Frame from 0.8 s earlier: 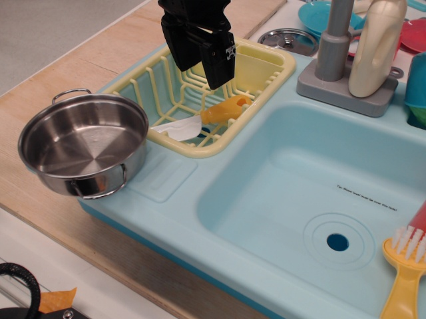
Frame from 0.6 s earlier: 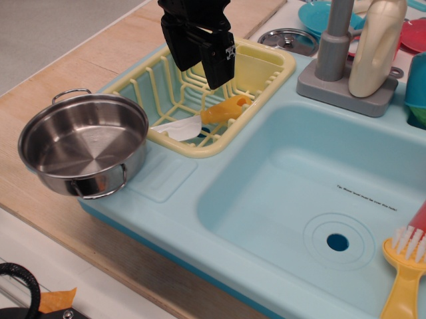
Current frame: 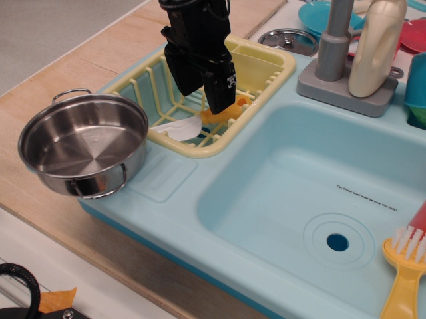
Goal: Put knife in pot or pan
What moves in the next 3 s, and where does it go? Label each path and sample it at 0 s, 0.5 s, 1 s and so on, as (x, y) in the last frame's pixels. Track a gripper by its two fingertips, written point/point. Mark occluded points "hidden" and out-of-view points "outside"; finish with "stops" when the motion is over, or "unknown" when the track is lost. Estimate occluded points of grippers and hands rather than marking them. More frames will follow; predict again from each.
toy knife with orange handle: (203, 119) (203, 119) (203, 112) (203, 94) (189, 51) (164, 10) (133, 6)
black robot gripper: (190, 92)/(220, 110) (192, 107)/(219, 124) (196, 110)/(219, 124) (202, 94)/(219, 104) (198, 54)/(211, 62) (185, 17)/(196, 24) (164, 18)/(174, 24)

